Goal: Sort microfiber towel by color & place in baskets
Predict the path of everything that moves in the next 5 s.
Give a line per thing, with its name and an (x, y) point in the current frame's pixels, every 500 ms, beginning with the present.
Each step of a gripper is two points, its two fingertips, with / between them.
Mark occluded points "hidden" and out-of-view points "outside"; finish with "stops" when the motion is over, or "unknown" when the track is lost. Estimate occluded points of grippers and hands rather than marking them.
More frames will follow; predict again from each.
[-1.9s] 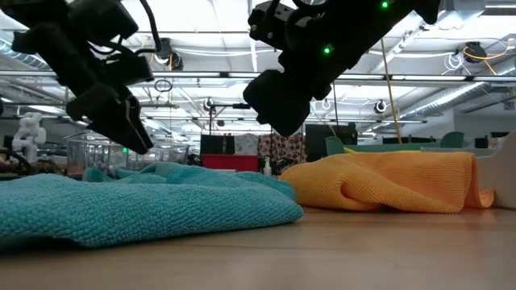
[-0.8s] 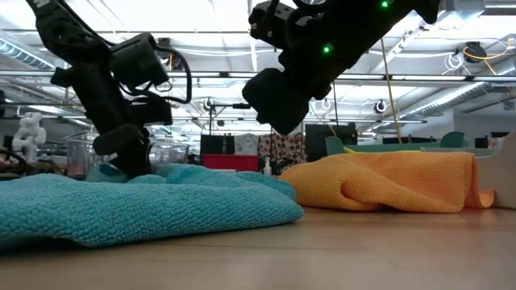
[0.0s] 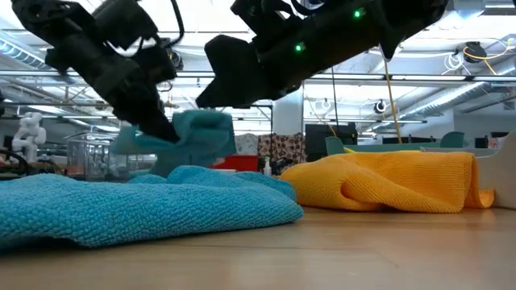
teal microfiber towel: (182, 144) (171, 115) (165, 115) (161, 110) (167, 112) (172, 101) (178, 79) (186, 60) (189, 61) (192, 65) (182, 48)
robot's left gripper: (178, 141)/(178, 141) (189, 97)/(188, 96) (188, 80)/(186, 79) (175, 63)/(173, 61) (178, 64)/(160, 47) (153, 28)/(123, 0) (157, 42)/(137, 27) (170, 37)/(158, 23) (194, 50)/(182, 43) (196, 67)/(190, 66) (185, 72)/(183, 72)
robot's right gripper: (198, 101)/(219, 98) (179, 98)/(210, 97) (157, 88)/(184, 92) (162, 90)/(172, 90) (166, 93)/(174, 93) (171, 83)/(179, 83) (177, 49)/(185, 50) (182, 36)/(189, 37) (183, 43)/(191, 44) (182, 47)/(194, 50) (207, 47)/(226, 51)

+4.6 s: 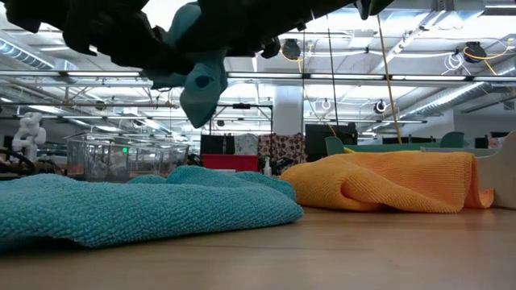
teal microfiber towel: (193, 65) (180, 43) (166, 21) (151, 42) (145, 98) (144, 137) (141, 149) (136, 154) (131, 158) stops
robot's left gripper: (193, 69)/(190, 69) (182, 63)/(181, 63) (175, 9)/(175, 9) (149, 42)/(149, 42) (142, 104)/(142, 104) (136, 140)/(136, 141) (137, 146)/(136, 148) (129, 142)/(127, 146) (137, 118)/(137, 123) (142, 108)/(143, 108) (127, 136)/(127, 139)
robot's right gripper: (180, 47)/(196, 51) (223, 43)/(239, 47) (264, 43)/(273, 50) (273, 43)/(278, 48) (271, 57)/(276, 57) (286, 72)/(290, 71) (286, 72)/(289, 70) stops

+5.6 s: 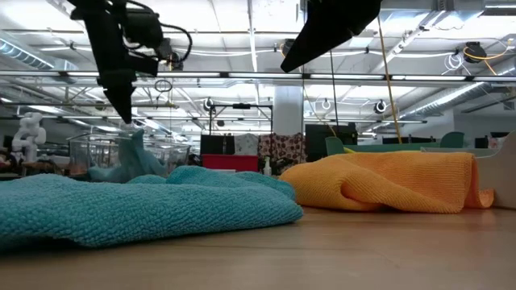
teal microfiber towel: (141, 206) (141, 206) (141, 206) (141, 206) (141, 206) (141, 206) (141, 206) (141, 206) (140, 207) (139, 205) (150, 193)
robot's left gripper: (127, 122)/(127, 123) (131, 140)/(131, 141) (132, 130)/(134, 132) (125, 138)/(127, 140) (134, 137)/(136, 138) (132, 159)/(133, 159) (126, 156)/(127, 157) (123, 104)/(125, 103) (130, 69)/(129, 63) (147, 75)/(144, 70) (157, 71)/(153, 67)
robot's right gripper: (283, 69)/(287, 68) (280, 66)/(285, 66) (280, 66)/(284, 66) (240, 12)/(256, 31) (278, 36)/(296, 52) (305, 58)/(319, 66) (307, 58)/(321, 65) (296, 42)/(302, 58) (228, 106)/(240, 119) (166, 231)/(196, 217) (188, 215)/(189, 214)

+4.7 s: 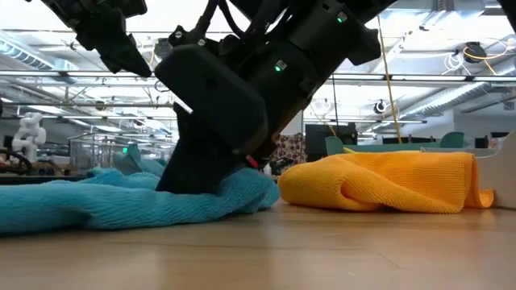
teal microfiber towel: (139, 201) (157, 188) (212, 113) (235, 82) (237, 81) (203, 78) (156, 86) (130, 120) (126, 145) stops
robot's left gripper: (149, 75)/(147, 71) (165, 64)/(161, 59) (208, 41)/(199, 34) (228, 59)/(221, 62) (231, 75)/(225, 80) (203, 74)/(202, 76) (148, 73)/(147, 73) (136, 119)/(136, 119) (144, 146)/(144, 147) (134, 151)/(136, 154) (134, 130)/(138, 135)
robot's right gripper: (174, 230)/(193, 220) (213, 171)/(214, 169) (239, 59)/(240, 59) (234, 46)/(234, 47) (230, 42)/(230, 43) (249, 56)/(253, 54) (262, 66)/(267, 61) (262, 66)/(266, 62) (262, 66)/(267, 62) (266, 70)/(271, 66) (266, 70)/(271, 66)

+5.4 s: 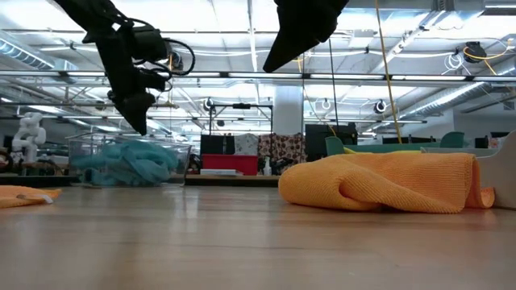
orange microfiber towel: (389, 182) (389, 182) (390, 184) (388, 180) (387, 147) (422, 92) (442, 61) (474, 91) (506, 132) (493, 137) (481, 144)
light grey plastic basket: (489, 173) (489, 173) (489, 173) (489, 173) (489, 173) (489, 173) (489, 173) (489, 173) (488, 173) (482, 173) (472, 172)
robot's left gripper: (138, 130)/(142, 134) (151, 103)/(151, 103) (138, 79)/(138, 79) (136, 74)/(136, 73) (144, 96)/(144, 96) (134, 95)/(134, 95) (137, 87)/(136, 87) (140, 83)/(139, 82) (146, 74)/(145, 73) (147, 70)/(146, 69) (143, 74)/(143, 73)
robot's right gripper: (266, 70)/(271, 66) (312, 83)/(314, 79) (360, 137)/(367, 126) (368, 209)/(377, 197) (365, 165)/(365, 164) (416, 44)/(416, 44) (454, 53)/(454, 53) (451, 51)/(451, 51) outside (489, 123)/(487, 123) (470, 149)/(459, 145)

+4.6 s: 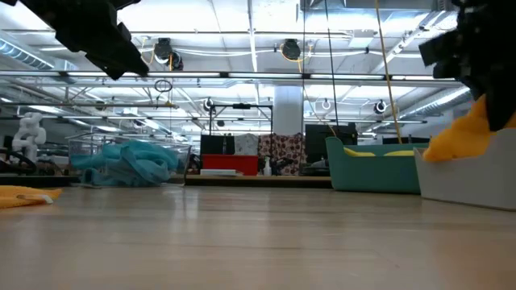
orange microfiber towel: (490, 138) (479, 145) (480, 138) (480, 139) (473, 150) (469, 159) (468, 166) stops
orange microfiber towel with tag: (22, 196) (22, 196) (22, 196) (22, 196) (22, 196) (22, 196) (22, 196) (21, 195) (17, 194) (13, 193) (37, 177)
light grey plastic basket: (481, 173) (469, 172) stops
robot's left gripper: (145, 71)/(145, 70) (143, 74)/(143, 73) (112, 106)/(111, 105) (70, 103)/(69, 103) (0, 119)/outside outside outside outside outside outside outside
robot's right gripper: (493, 129)/(492, 129) (472, 154)/(458, 148) (491, 109)/(477, 107) outside (435, 122)/(435, 121) (454, 161)/(454, 160) (432, 125)/(429, 124) (444, 169)/(444, 169) (428, 138)/(428, 138) (397, 98)/(397, 98) (357, 43)/(357, 44)

